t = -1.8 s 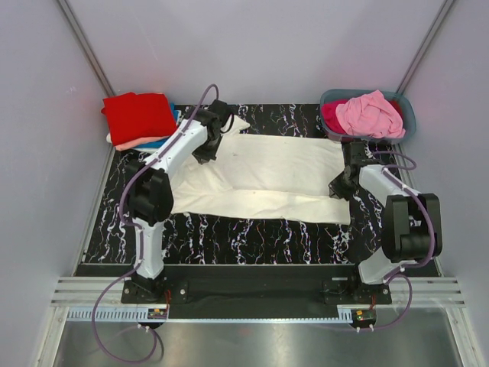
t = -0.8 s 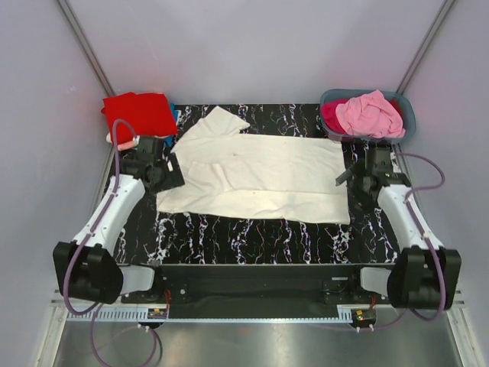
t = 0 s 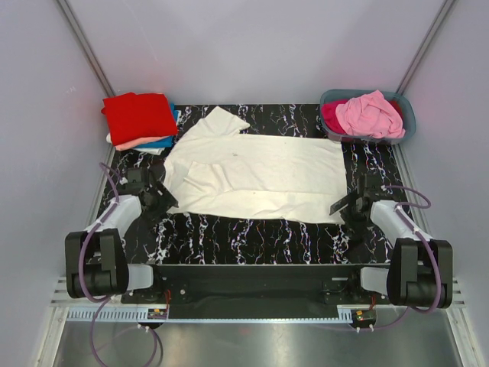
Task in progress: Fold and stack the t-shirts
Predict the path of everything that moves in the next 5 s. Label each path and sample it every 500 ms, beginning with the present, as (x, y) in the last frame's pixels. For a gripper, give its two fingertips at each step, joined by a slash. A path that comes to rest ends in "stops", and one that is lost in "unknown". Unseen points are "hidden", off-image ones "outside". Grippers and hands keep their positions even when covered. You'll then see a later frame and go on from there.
cream t-shirt: (252, 173) (252, 173) (253, 180) (253, 188) (254, 194) stops
robot's left gripper: (161, 219)/(176, 206) (167, 209)/(167, 209) (162, 211)/(162, 211) (162, 222)/(163, 222) (152, 223)/(167, 208) (164, 132)/(180, 124) (196, 122)/(210, 117) (200, 130)/(214, 125) (212, 132)/(219, 130) (216, 133)/(216, 133) (211, 134)/(211, 134)
robot's right gripper: (332, 214)/(345, 233) (342, 220)/(342, 220) (351, 220)/(351, 220) (356, 225)/(356, 225) (350, 209)/(362, 233) (332, 183)/(344, 201) (273, 231)/(288, 236) (267, 222)/(282, 227) (267, 222)/(282, 227) (269, 221)/(284, 227) (285, 215)/(300, 224)

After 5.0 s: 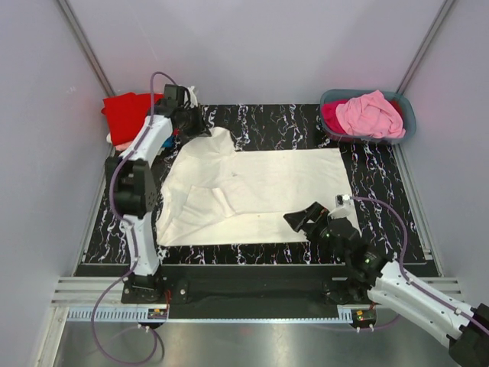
cream t-shirt: (254, 195) (261, 202) (261, 209) (263, 209) (263, 209) (263, 209) (263, 209) (262, 209) (262, 205) (262, 193) (262, 192)
robot's left gripper: (211, 134)/(211, 134) (208, 172)/(208, 172) (193, 193)/(193, 193) (193, 202)/(193, 202) (193, 201)/(193, 201) (192, 202)/(192, 202) (192, 202)/(192, 202) (190, 199)/(190, 199) (184, 158)/(184, 158) (197, 129)/(197, 129) (207, 122)/(207, 122)
robot's right gripper: (285, 215)/(300, 224) (315, 162)/(341, 173) (328, 160)/(351, 172) (332, 169)/(345, 179) (333, 165)/(340, 172) (335, 164)/(338, 167) (335, 165)/(335, 165) (340, 151)/(340, 151) (340, 152)/(340, 152) (351, 133)/(351, 133) (352, 138)/(352, 138)

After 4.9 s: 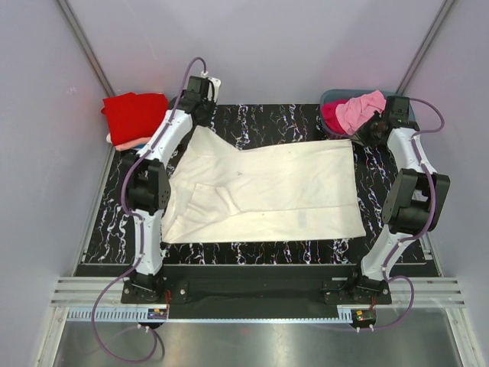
cream t-shirt: (262, 192) (261, 196) (261, 203) (262, 207) (263, 208) (263, 208) (264, 207) (256, 207) (254, 197) (255, 197) (256, 193)
robot's left gripper: (205, 122)/(205, 122) (194, 134)/(194, 134) (188, 151)/(188, 151) (186, 175)/(186, 175) (184, 209)/(186, 209) (188, 215)/(195, 213) (205, 212)/(208, 211) (239, 141)/(244, 140) (217, 115)/(238, 108) (177, 185)/(202, 182) (167, 200)/(193, 199)
robot's right gripper: (352, 138)/(352, 138) (356, 151)/(356, 151) (356, 167)/(356, 167) (358, 171)/(358, 171) (349, 182)/(361, 200) (333, 174)/(346, 188) (306, 186)/(320, 195) (240, 256)/(258, 260) (256, 199)/(278, 202) (252, 169)/(273, 168) (253, 164)/(272, 163)

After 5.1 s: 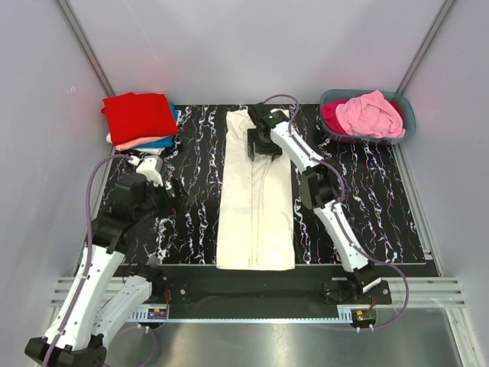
cream t-shirt: (256, 192) (262, 178) (262, 178) (262, 178) (262, 178) (262, 178) (262, 178) (261, 181) (259, 190) (260, 186) (259, 172)
robot's left gripper: (166, 200)/(192, 199) (159, 196)/(185, 193) (169, 205)/(194, 200) (202, 224)/(224, 218) (214, 247)/(229, 243) (222, 247)/(235, 243) (227, 247)/(230, 246) (227, 247)/(227, 247) (226, 262)/(226, 262) (232, 252)/(232, 252) (225, 204)/(225, 204)
robot's right gripper: (254, 160)/(273, 159) (254, 144)/(273, 146) (263, 147)/(286, 152) (291, 218)/(314, 226) (292, 236)/(309, 243) (292, 245)/(299, 249) (292, 246)/(297, 248) (296, 248)/(296, 248) (297, 256)/(297, 256) (296, 250)/(296, 250) (292, 197)/(292, 197)

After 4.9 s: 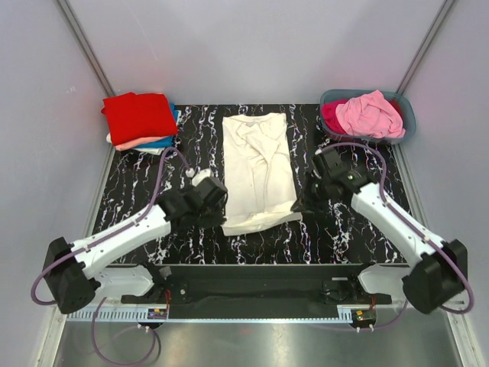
cream t-shirt: (259, 174) (260, 169) (260, 166) (260, 165) (259, 163) (259, 163) (260, 165) (262, 169) (267, 176) stops
robot's left gripper: (222, 220)/(222, 220) (226, 181)/(226, 181) (229, 170)/(229, 170) (228, 173)/(228, 173) (223, 143)/(228, 142) (217, 176)/(222, 175) (234, 202)/(238, 201) (235, 222)/(239, 221) (229, 236)/(234, 235) (230, 231)/(239, 229) (222, 228)/(234, 225)
robot's right gripper: (293, 210)/(293, 210) (292, 177)/(292, 177) (288, 168)/(288, 168) (287, 171)/(287, 171) (283, 138)/(299, 146) (290, 169)/(299, 174) (285, 187)/(288, 188) (287, 205)/(288, 206) (288, 205)/(302, 211) (295, 219)/(311, 227) (296, 226)/(308, 234)

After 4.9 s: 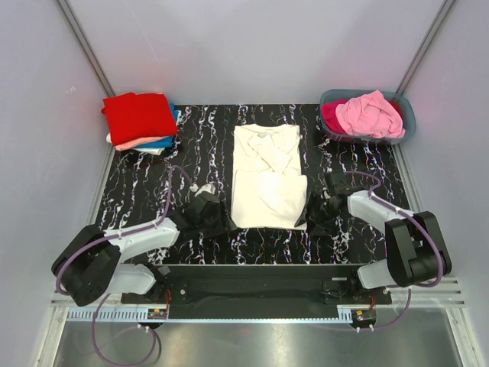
cream t-shirt: (268, 177) (268, 177) (268, 177) (268, 177) (267, 188) (266, 194) (265, 195) (265, 195) (266, 191) (267, 182) (267, 182)
robot's left gripper: (222, 230)/(236, 226) (227, 224)/(237, 221) (229, 224)/(237, 221) (232, 224)/(236, 222) (235, 227)/(235, 227) (233, 248)/(233, 248) (230, 232)/(231, 231) (223, 207)/(224, 207) (224, 179)/(225, 178) (220, 162)/(228, 158) (214, 172)/(225, 168)
robot's right gripper: (296, 225)/(310, 233) (295, 225)/(303, 231) (295, 224)/(304, 230) (300, 227)/(302, 228) (302, 229)/(303, 229) (309, 240)/(310, 241) (310, 224)/(310, 224) (304, 202)/(305, 202) (301, 172)/(302, 173) (282, 144)/(300, 155) (297, 161)/(316, 173)

